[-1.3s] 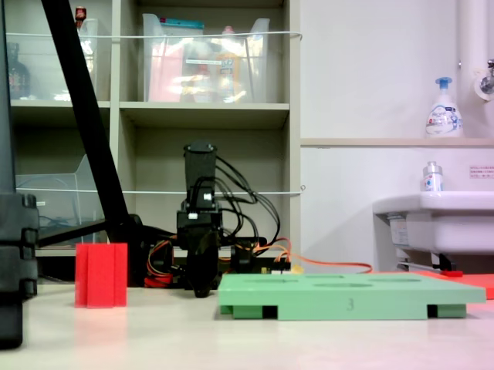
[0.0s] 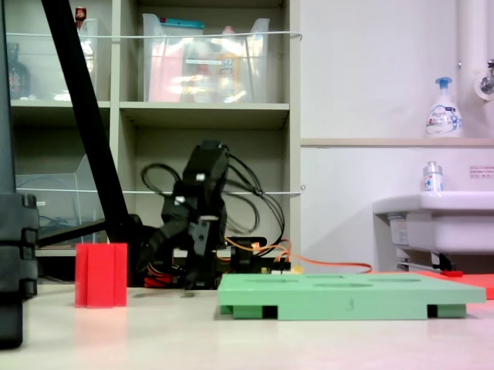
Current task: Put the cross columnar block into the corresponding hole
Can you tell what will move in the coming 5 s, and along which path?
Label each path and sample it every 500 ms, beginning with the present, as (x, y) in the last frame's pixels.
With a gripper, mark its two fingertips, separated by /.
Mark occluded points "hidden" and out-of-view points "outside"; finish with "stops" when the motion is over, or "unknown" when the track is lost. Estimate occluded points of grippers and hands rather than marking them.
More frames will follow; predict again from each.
red cross-shaped block: (101, 275) (101, 275) (101, 275) (101, 275) (101, 275) (112, 264) (127, 249) (222, 217) (265, 240) (269, 247) (274, 254)
black robot gripper: (139, 271)/(186, 291) (111, 230)/(174, 262) (83, 189)/(161, 233) (60, 220)/(147, 263) (53, 252)/(134, 283) (75, 247)/(145, 269) (103, 234)/(161, 249) (194, 207)/(257, 214) (239, 228)/(299, 234) (243, 235)/(304, 241) (248, 241)/(309, 249)

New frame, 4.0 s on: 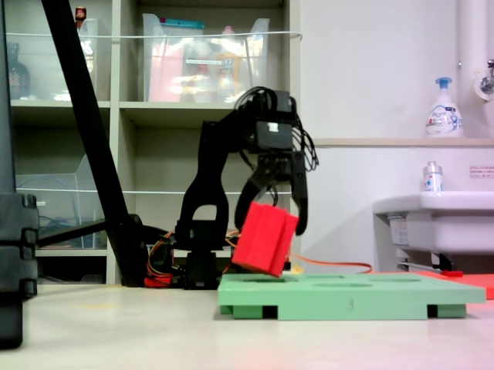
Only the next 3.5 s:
red cross-shaped block: (265, 240) (269, 247) (274, 254) (276, 263) (271, 274) stops
black robot gripper: (239, 228)/(299, 234) (243, 235)/(304, 241) (248, 241)/(309, 249) (246, 243)/(311, 257) (221, 205)/(299, 234) (197, 142)/(252, 147) (176, 185)/(183, 182) (191, 277)/(196, 277)

